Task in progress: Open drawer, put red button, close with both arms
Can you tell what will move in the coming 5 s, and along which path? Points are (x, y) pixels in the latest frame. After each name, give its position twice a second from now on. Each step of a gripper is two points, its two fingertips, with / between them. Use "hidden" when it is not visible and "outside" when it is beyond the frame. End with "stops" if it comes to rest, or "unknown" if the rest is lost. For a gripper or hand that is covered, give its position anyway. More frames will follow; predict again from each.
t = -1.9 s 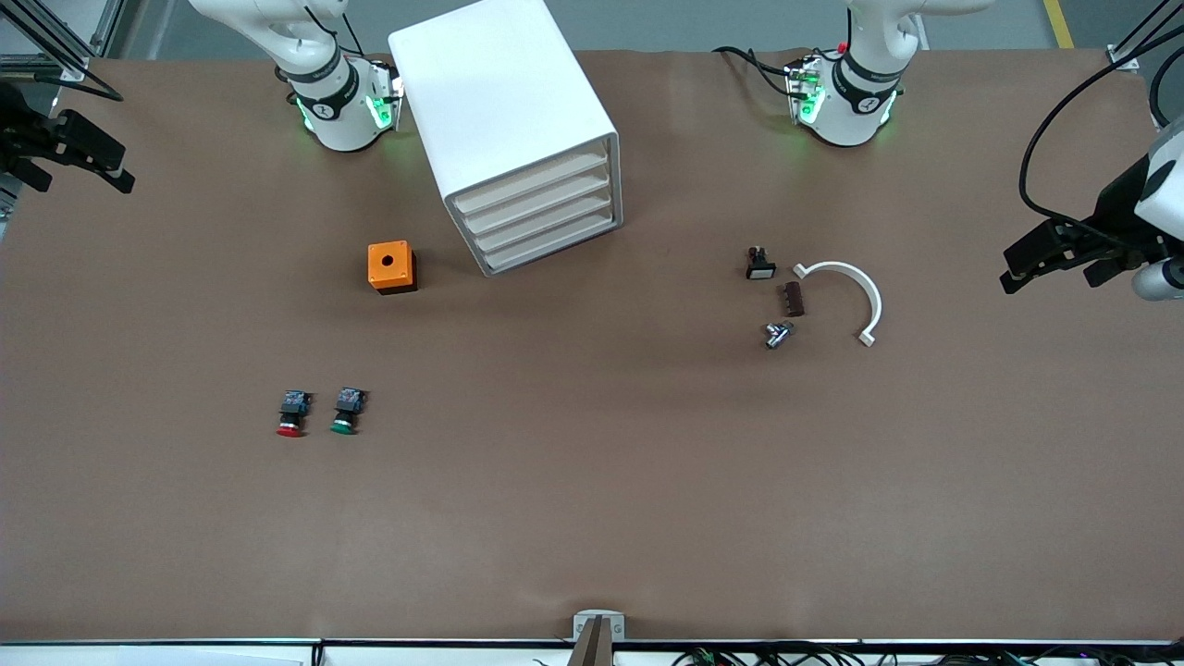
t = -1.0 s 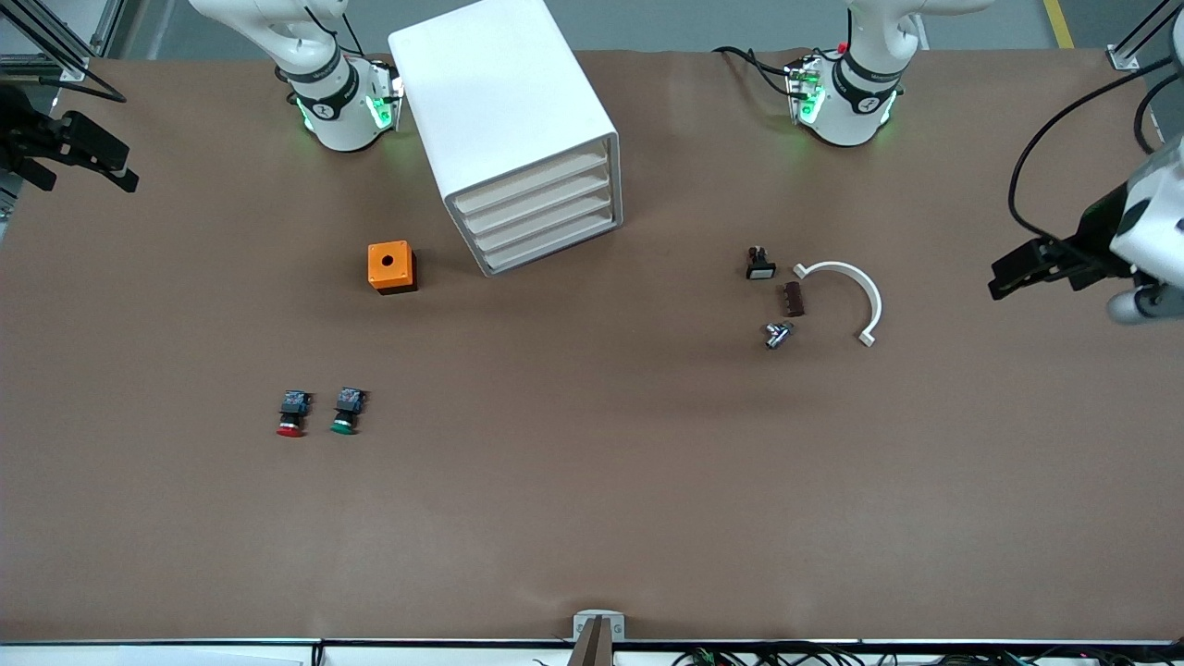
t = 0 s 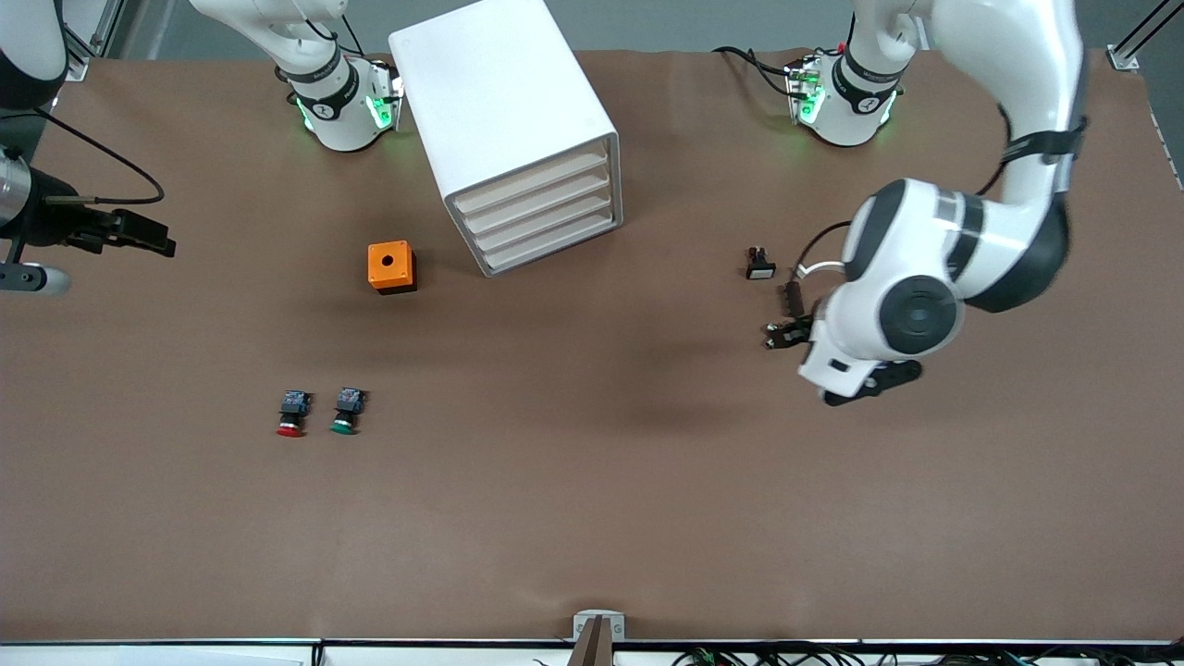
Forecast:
white drawer: (514, 141) (514, 141) (514, 141) (514, 141) (514, 141) (514, 141) (514, 141) (514, 141) (520, 157) (534, 188) (549, 220)
robot's left gripper: (783, 331)/(839, 311) (683, 316)/(725, 280) (622, 294)/(640, 244) (590, 263)/(592, 219) (583, 240)/(578, 212) (571, 209)/(567, 191) (566, 171)/(564, 161) (568, 168)/(567, 166) (576, 182)/(576, 180) (593, 212)/(593, 210) (610, 241)/(610, 239)
robot's right gripper: (104, 247)/(171, 250) (98, 248)/(165, 252) (96, 256)/(164, 260) (111, 287)/(178, 290) (128, 312)/(192, 315) (185, 345)/(244, 353) (215, 374)/(269, 381) (242, 391)/(292, 398) (251, 402)/(300, 409) (275, 406)/(320, 413) (277, 406)/(322, 412)

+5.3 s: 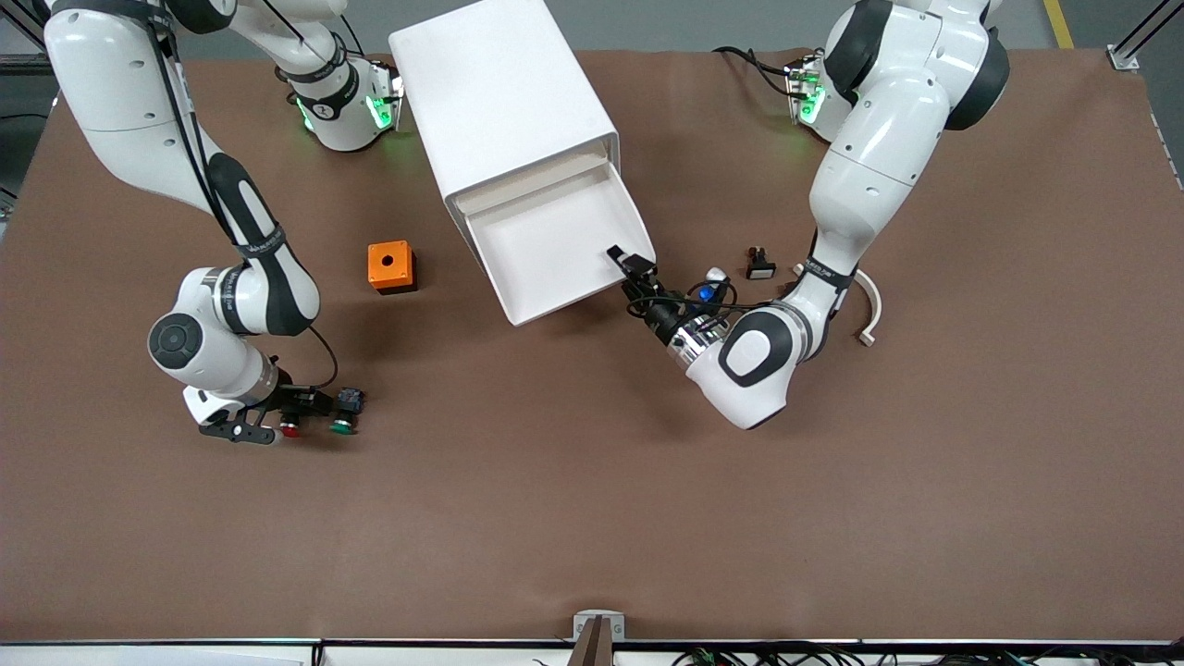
red push button: (292, 413) (292, 413) (292, 413) (292, 413) (293, 413) (295, 413) (296, 413) (291, 409) (272, 389) (284, 352) (325, 310)
robot's left gripper: (610, 255)/(609, 248) (606, 286)/(622, 249) (623, 327)/(647, 281) (638, 361)/(669, 318) (664, 389)/(702, 352) (671, 400)/(717, 369) (659, 405)/(706, 375) stops
robot's right gripper: (278, 404)/(323, 410) (276, 401)/(322, 408) (276, 401)/(322, 408) (277, 401)/(322, 407) (282, 401)/(320, 407) (288, 402)/(317, 406) (293, 401)/(313, 404) (292, 398)/(312, 401) (269, 375)/(290, 382) (278, 331)/(298, 342) (337, 287)/(357, 301)

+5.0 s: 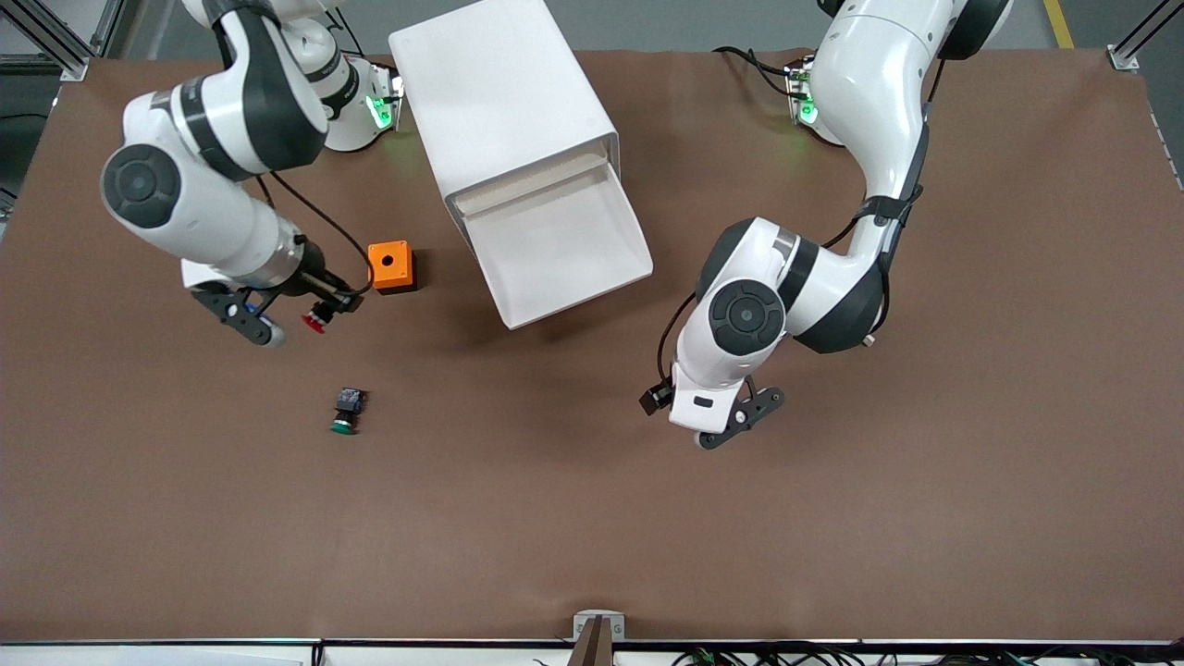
red push button: (324, 311) (390, 283) (454, 252) (515, 234) (557, 234) (574, 241) (579, 247) stops
robot's right gripper: (336, 288)/(356, 302) (406, 259)/(425, 275) (469, 235)/(485, 252) (533, 216)/(547, 233) (574, 220)/(587, 237) (583, 228)/(596, 245) (592, 233)/(604, 250) (588, 227)/(611, 259) (584, 224)/(614, 262) (564, 234)/(601, 269) (491, 250)/(538, 282)

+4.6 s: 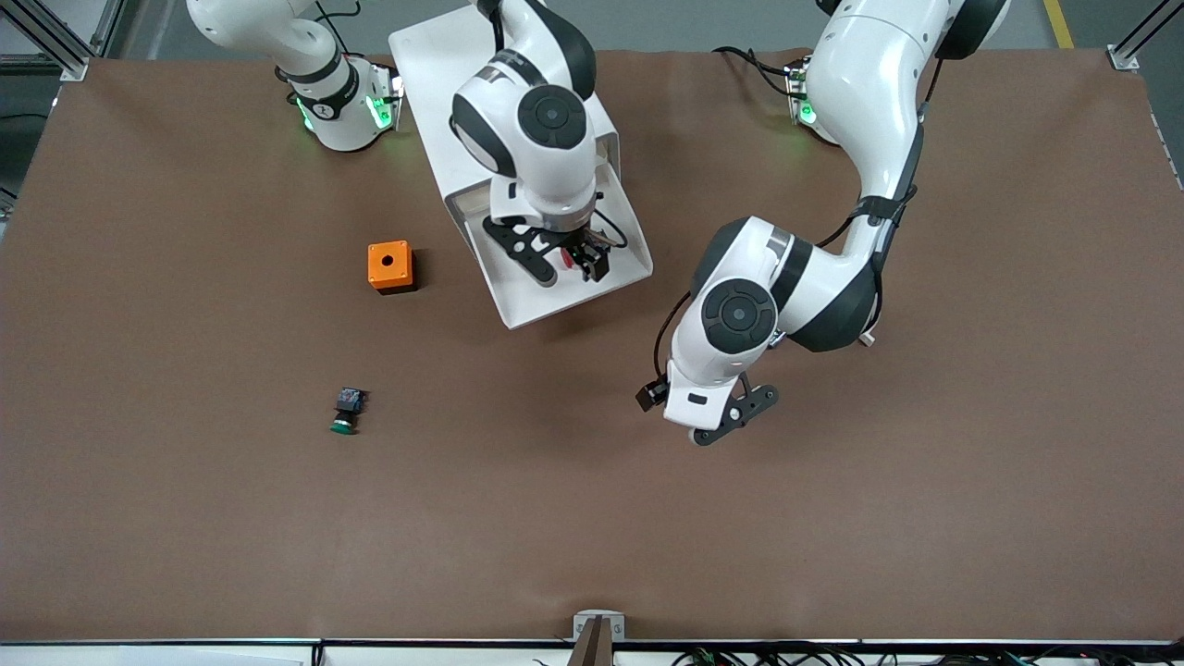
white drawer: (555, 239) (555, 239) (555, 239) (555, 239) (546, 217) (533, 184) (520, 155) (515, 144) stops
robot's left gripper: (655, 398)/(702, 369) (650, 394)/(697, 366) (604, 358)/(654, 336) (577, 332)/(627, 315) (549, 302)/(599, 289) (522, 269)/(570, 257) (503, 249)/(551, 235) (494, 231)/(541, 217) (493, 231)/(540, 216) (521, 280)/(569, 261) (599, 330)/(648, 302)
robot's right gripper: (549, 239)/(589, 273) (463, 253)/(512, 285) (354, 263)/(412, 287) (227, 275)/(291, 290) (154, 273)/(220, 279) (105, 272)/(174, 275) (95, 271)/(164, 274) (69, 270)/(144, 273) (67, 249)/(140, 252) (53, 228)/(129, 231) (57, 215)/(132, 219)

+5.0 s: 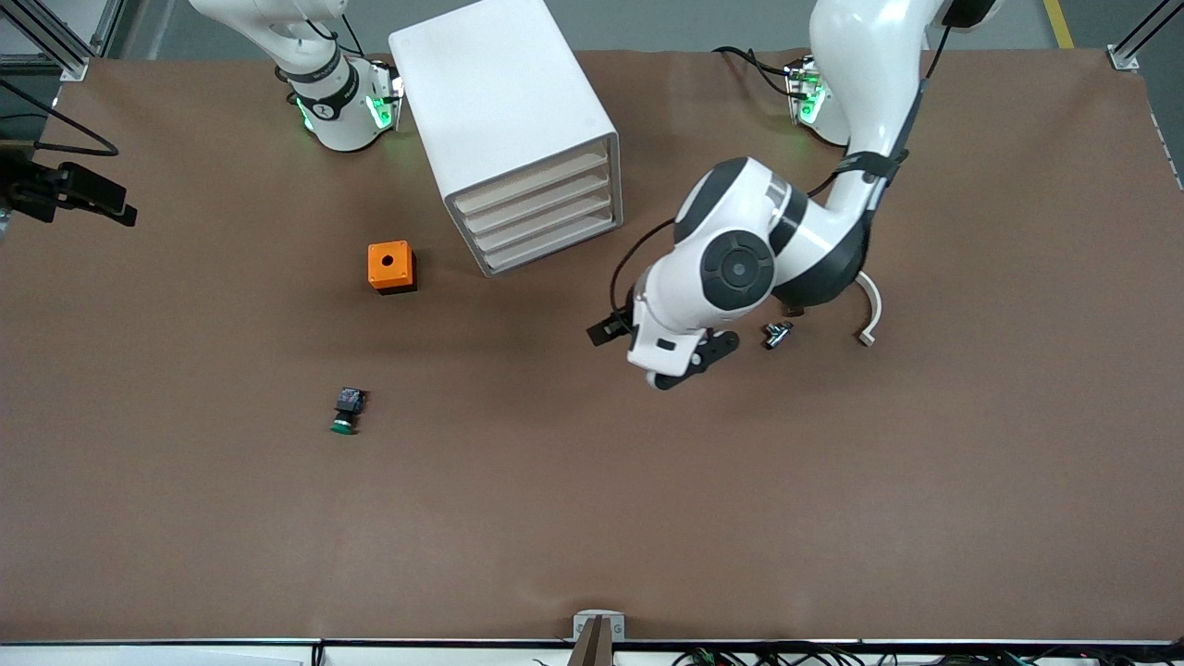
robot's left gripper: (597, 329)/(647, 302) (666, 347)/(717, 317) (824, 301)/(888, 283) (925, 285)/(994, 274) (936, 279)/(1000, 272) (947, 264)/(1012, 258) (975, 262)/(1045, 256) (1004, 285)/(1079, 279) (1007, 303)/(1082, 296) (999, 285)/(1073, 278) (997, 263)/(1072, 257)

